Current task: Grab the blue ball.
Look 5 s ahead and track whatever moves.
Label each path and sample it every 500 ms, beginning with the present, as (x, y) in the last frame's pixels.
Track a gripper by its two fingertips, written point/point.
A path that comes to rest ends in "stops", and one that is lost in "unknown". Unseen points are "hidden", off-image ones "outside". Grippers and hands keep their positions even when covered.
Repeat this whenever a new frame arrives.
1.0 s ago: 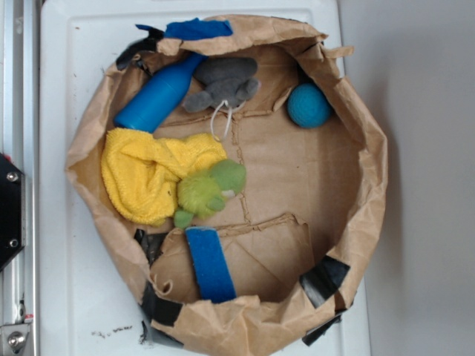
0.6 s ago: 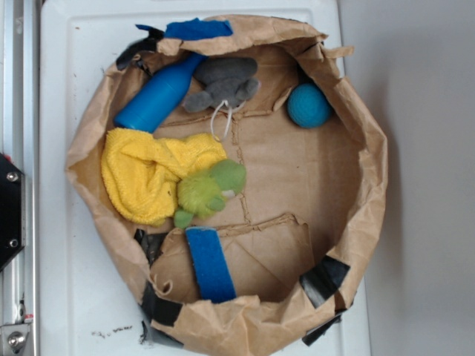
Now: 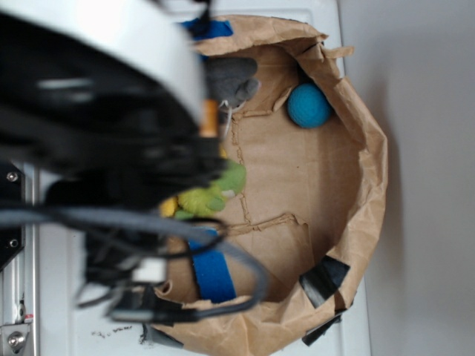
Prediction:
robot's right gripper: (162, 138)/(153, 251) (204, 139)/(190, 248) (259, 122)/(238, 211) (250, 93)/(227, 173) (261, 110)/(250, 183) (285, 105)/(279, 177) (297, 97)/(299, 170) (288, 111)/(296, 180) (288, 97)/(300, 164) (289, 87)/(303, 153) (289, 87)/(303, 153)

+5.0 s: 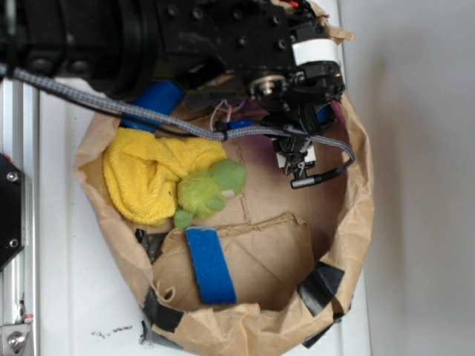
blue ball: (310, 105) (310, 105) (310, 105) (311, 105) hidden hidden hidden hidden (272, 89) (227, 97) (207, 119)
robot's right gripper: (289, 87)/(303, 153) (284, 93)/(303, 155) (282, 91)/(301, 154) (296, 80)/(317, 142) (301, 83)/(321, 143) (314, 92)/(330, 151) (314, 101)/(324, 142) (295, 100)/(299, 136) (270, 84)/(265, 124) (223, 83)/(210, 125) (203, 114)/(191, 160)

